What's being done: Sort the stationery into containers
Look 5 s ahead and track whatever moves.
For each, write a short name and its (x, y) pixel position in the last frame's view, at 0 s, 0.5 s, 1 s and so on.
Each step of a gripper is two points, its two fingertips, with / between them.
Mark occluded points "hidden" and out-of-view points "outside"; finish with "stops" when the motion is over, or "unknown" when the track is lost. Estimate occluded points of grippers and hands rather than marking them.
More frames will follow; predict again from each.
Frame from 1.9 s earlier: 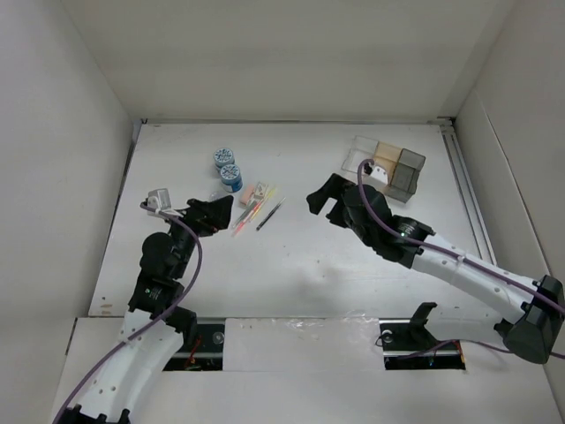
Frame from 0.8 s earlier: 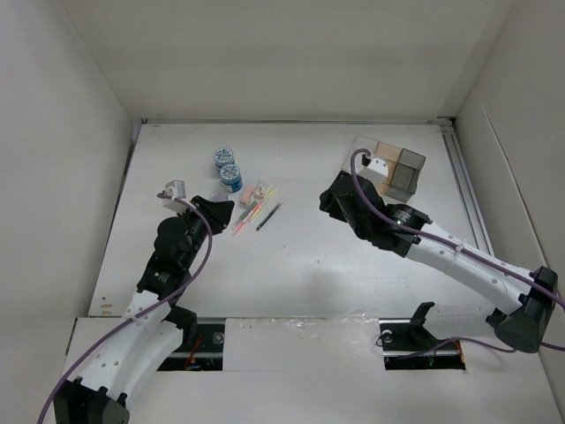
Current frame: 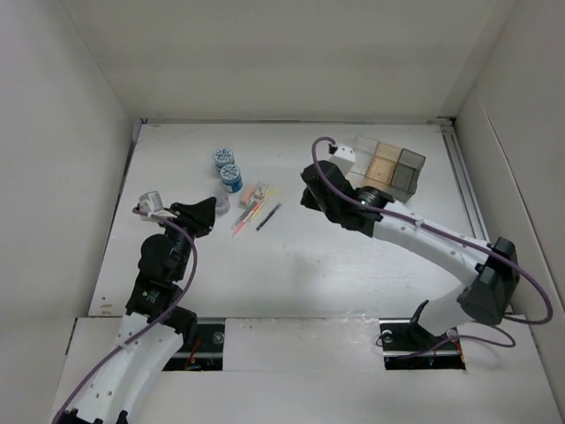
blue jar with patterned lid: (231, 178) (231, 178) (232, 179) (232, 179) (229, 179) (231, 178) (234, 178) (234, 179) (235, 179) (238, 179) (250, 174)
robot's left gripper: (208, 199)/(213, 197) (188, 212)/(204, 198) (185, 215)/(204, 197) (187, 212)/(204, 198) (187, 213)/(204, 199) (199, 216)/(214, 204) (214, 191)/(220, 185) (213, 174)/(219, 170) (216, 174)/(218, 172) (219, 175)/(221, 173) (237, 174)/(240, 173)
robot's right gripper: (305, 191)/(306, 191) (235, 175)/(263, 176) (220, 180)/(247, 179) (219, 177)/(245, 176) (221, 170)/(241, 170) (240, 171)/(242, 171) (257, 157)/(276, 162) (258, 175)/(265, 176) (283, 160)/(284, 160) (281, 159)/(284, 160) (273, 160)/(290, 165)

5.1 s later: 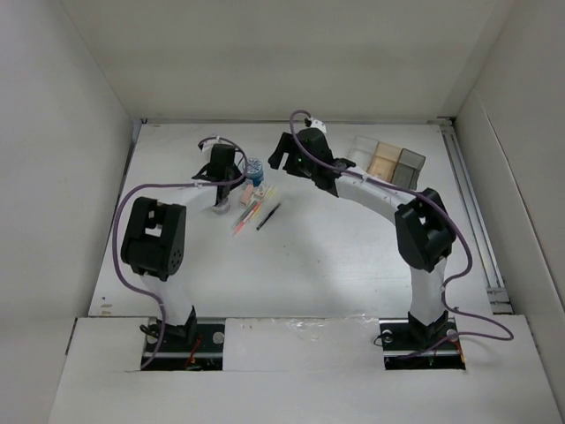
blue jar with patterned lid: (253, 172) (253, 172) (253, 172) (252, 172) (257, 173) (264, 174) (266, 174) (293, 163) (364, 135) (366, 139) (364, 144)
robot's left gripper: (236, 178)/(240, 175) (217, 187)/(227, 180) (218, 191)/(233, 181) (217, 189)/(232, 181) (216, 189)/(232, 181) (216, 189)/(232, 181) (216, 189)/(232, 180) (216, 190)/(232, 181) (218, 193)/(234, 185) stops
robot's right gripper: (270, 160)/(291, 166) (244, 161)/(269, 165) (243, 170)/(264, 172) (243, 165)/(262, 167) (258, 164)/(267, 166) (261, 160)/(286, 165) (254, 168)/(277, 171) (258, 162)/(278, 166) (365, 108)/(382, 122) (355, 133)/(373, 144) (359, 131)/(376, 142)

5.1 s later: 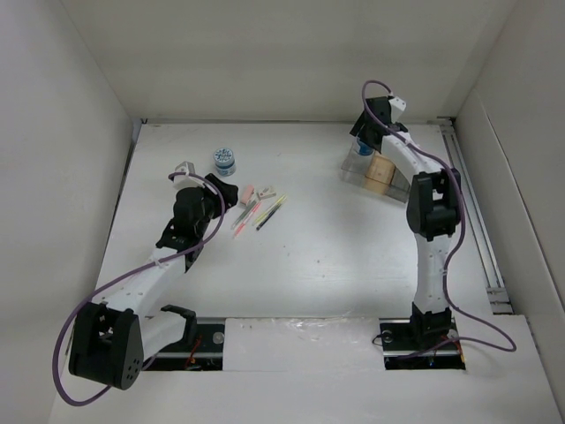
blue jar with patterned lid: (224, 161) (224, 161) (224, 161) hidden hidden (225, 159) (225, 159) (225, 159) (285, 163) (325, 188) (322, 200)
robot's left gripper: (219, 195)/(235, 186) (218, 195)/(234, 186) (209, 181)/(226, 169) (213, 174)/(232, 164) (211, 164)/(233, 156) (212, 150)/(229, 145) (212, 152)/(230, 147) (213, 152)/(230, 146) (252, 133)/(272, 128) (320, 188)/(340, 190) (307, 186)/(334, 187)
robot's right gripper: (359, 132)/(377, 143) (355, 131)/(377, 144) (342, 139)/(345, 141) (308, 165)/(331, 176) (297, 162)/(321, 173) (295, 164)/(319, 174) (297, 165)/(321, 175) (304, 160)/(328, 171) (326, 157)/(349, 171) (356, 170)/(377, 187) (362, 181)/(383, 199)

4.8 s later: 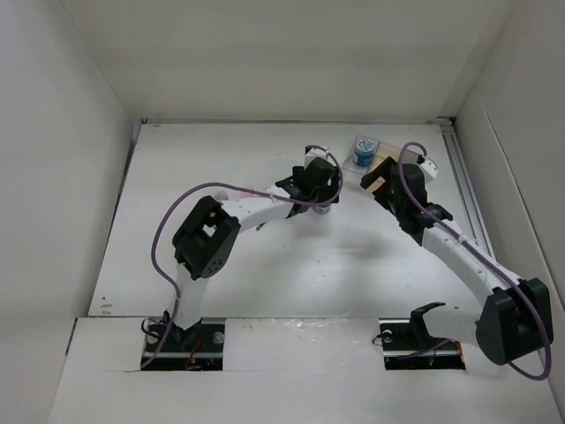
blue jar with patterned lid: (322, 201) (322, 199) (321, 199) (326, 193) (359, 159) (361, 157) (358, 161) (355, 167) hidden (355, 167) (355, 167)
robot's left gripper: (310, 191)/(335, 192) (287, 178)/(315, 177) (242, 193)/(271, 189) (240, 200)/(269, 195) (240, 199)/(269, 194) (240, 199)/(269, 194) (239, 197)/(268, 192) (239, 197)/(267, 192) (229, 203)/(250, 195) (210, 206)/(234, 194) (209, 203)/(231, 191)
robot's right gripper: (364, 178)/(385, 196) (336, 194)/(356, 206) (312, 192)/(338, 202) (315, 195)/(335, 201) (356, 146)/(374, 158) (358, 146)/(375, 158) (354, 151)/(371, 161) (350, 147)/(373, 161) (323, 160)/(323, 160) (305, 197)/(330, 205) (301, 201)/(326, 208)

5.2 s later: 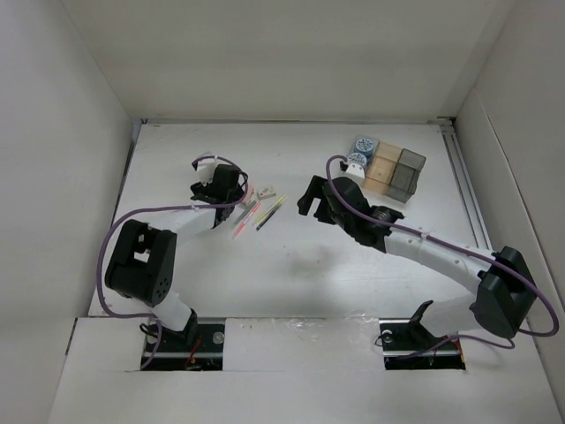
clear jar of paper clips: hidden hidden hidden (275, 183) (290, 178) (291, 183) (295, 187) (296, 186) (300, 184) (316, 175) (371, 146)
robot's left gripper: (213, 201)/(233, 190) (216, 200)/(230, 192) (224, 188)/(238, 180) (268, 182)/(275, 175) (280, 180)/(279, 173) (280, 185)/(278, 178) (285, 189)/(283, 182) (287, 187)/(285, 181) (288, 188)/(285, 181) (252, 178)/(265, 173) (246, 205)/(261, 200)
robot's right gripper: (299, 202)/(325, 209) (299, 202)/(325, 209) (286, 209)/(310, 215) (291, 201)/(309, 197) (313, 195)/(323, 187) (307, 205)/(310, 194) (299, 198)/(302, 189) (294, 197)/(296, 190) (293, 194)/(297, 190) (314, 174)/(324, 178) (366, 140)/(380, 152)

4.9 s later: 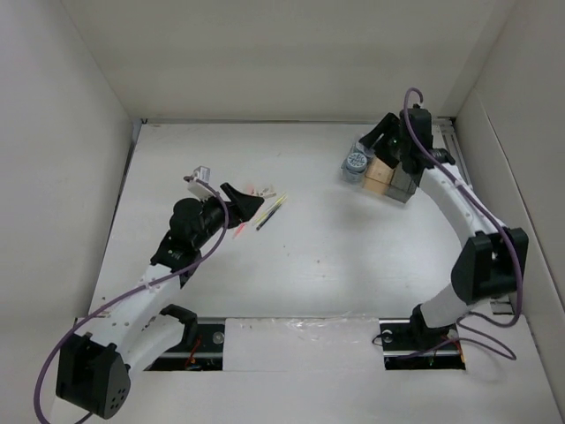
clear jar of paper clips: (366, 145) (384, 151) (395, 158) (391, 157) (387, 158) (384, 165) stops
robot's left gripper: (247, 203)/(262, 198) (249, 206)/(266, 204) (248, 207)/(267, 205) (249, 207)/(268, 205) (250, 208)/(268, 205) (249, 208)/(267, 205) (242, 205)/(252, 202) (239, 192)/(256, 187) (240, 194)/(252, 191) (241, 193)/(247, 191) (266, 162)/(273, 160)
robot's right gripper: (361, 140)/(374, 152) (379, 146)/(393, 158) (387, 154)/(399, 167) (381, 152)/(393, 166) (382, 151)/(393, 164) (379, 150)/(393, 169) (378, 141)/(378, 141) (337, 184)/(344, 189) (338, 186)/(346, 190) (335, 188)/(344, 192) (350, 185)/(357, 190)

